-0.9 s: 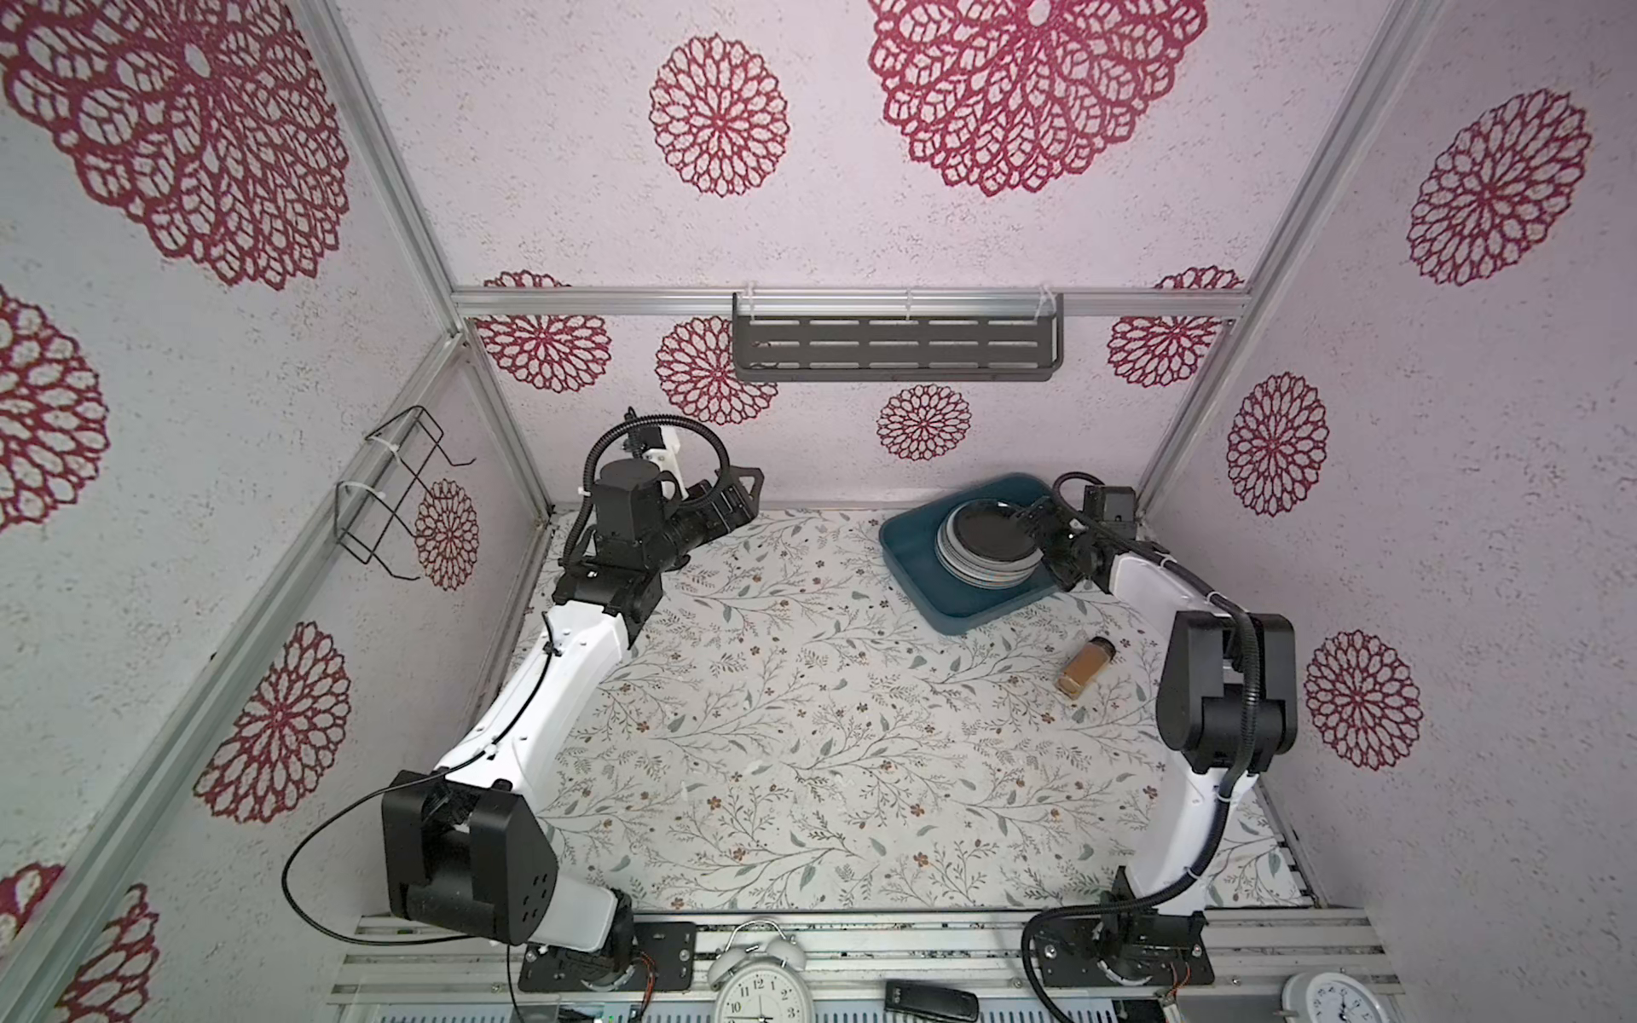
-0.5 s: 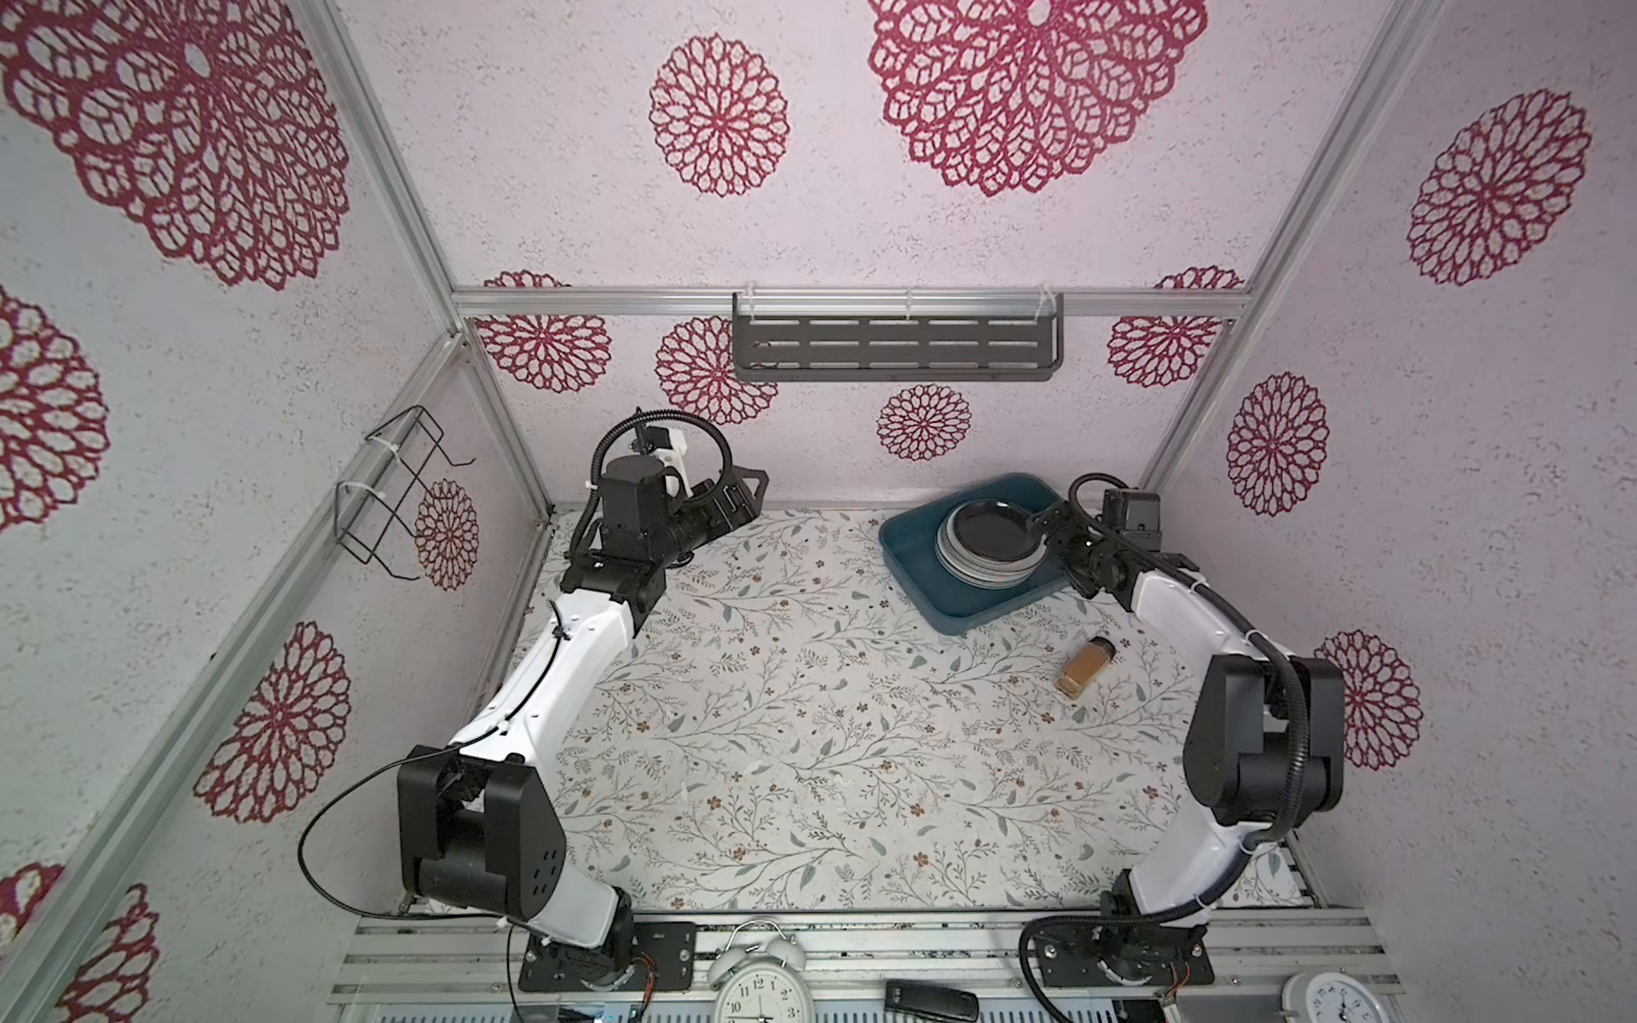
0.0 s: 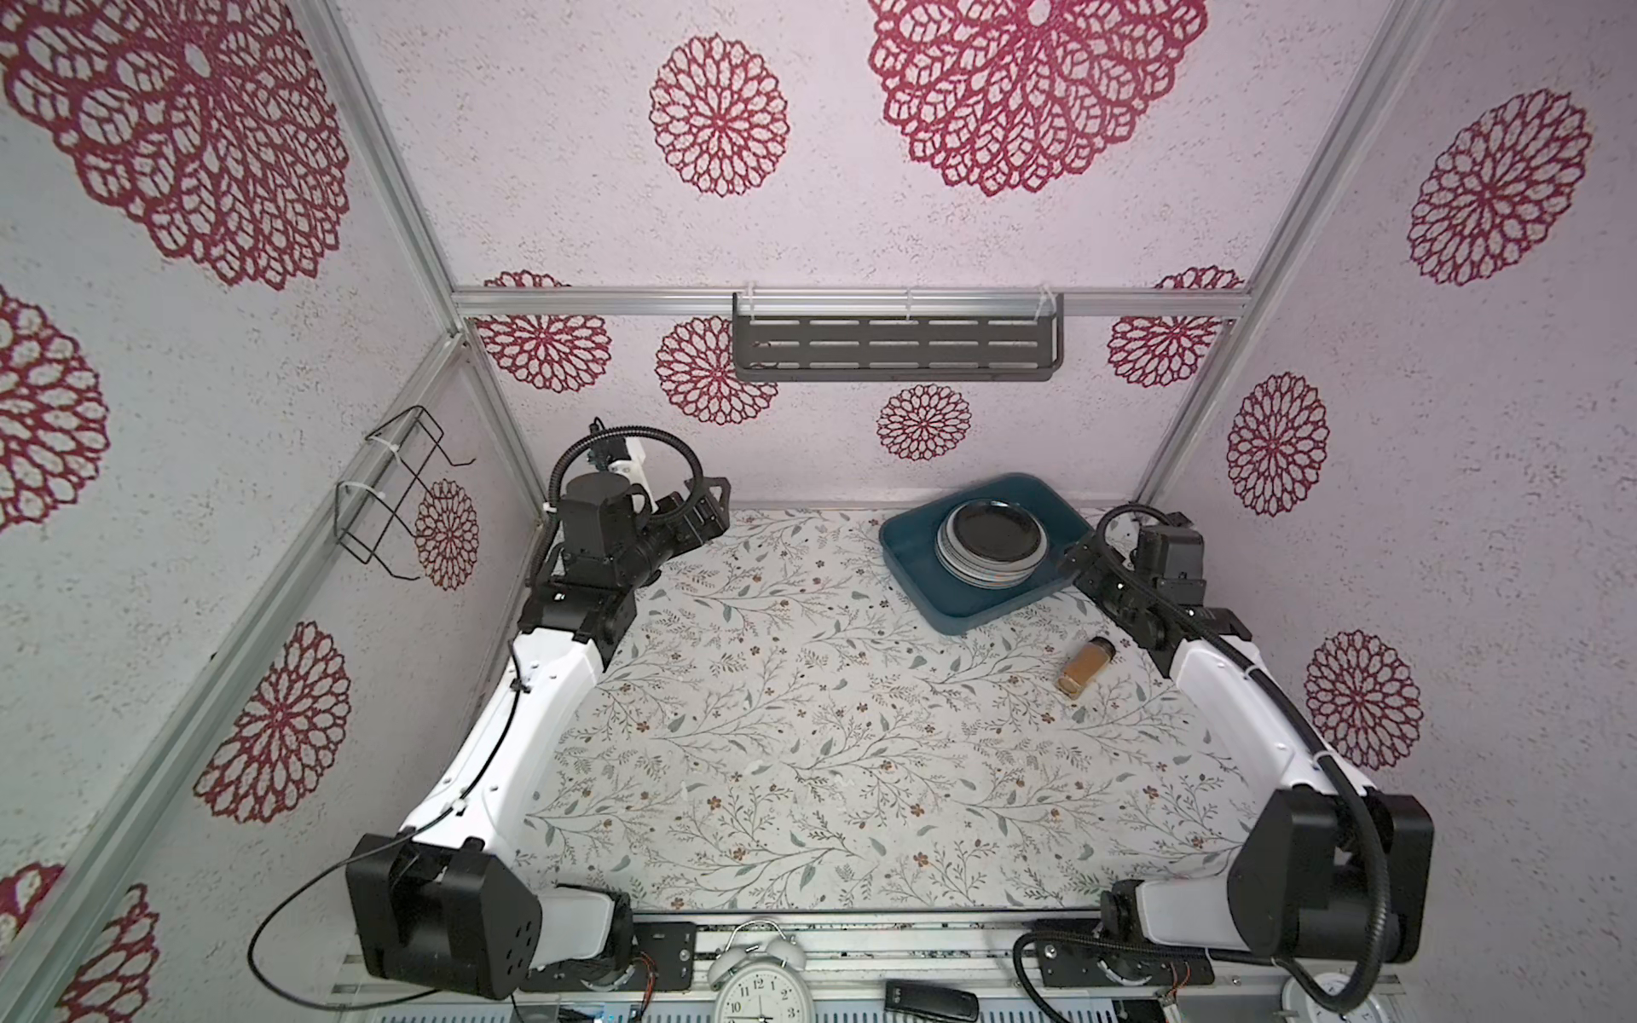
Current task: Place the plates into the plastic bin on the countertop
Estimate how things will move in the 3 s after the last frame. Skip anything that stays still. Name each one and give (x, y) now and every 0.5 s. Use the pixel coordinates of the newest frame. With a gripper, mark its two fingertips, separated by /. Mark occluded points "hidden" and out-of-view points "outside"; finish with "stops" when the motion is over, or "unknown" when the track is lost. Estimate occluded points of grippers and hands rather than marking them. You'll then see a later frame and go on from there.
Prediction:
robot's left gripper: (669, 509)/(723, 484) (549, 628)/(615, 599) (541, 666)/(603, 639) (546, 651)/(609, 627) stops
robot's right gripper: (1065, 552)/(1114, 592) (1098, 629)/(1154, 674) (1113, 631)/(1173, 673) (1089, 647)/(1157, 672) (1072, 654)/(1139, 671) stops

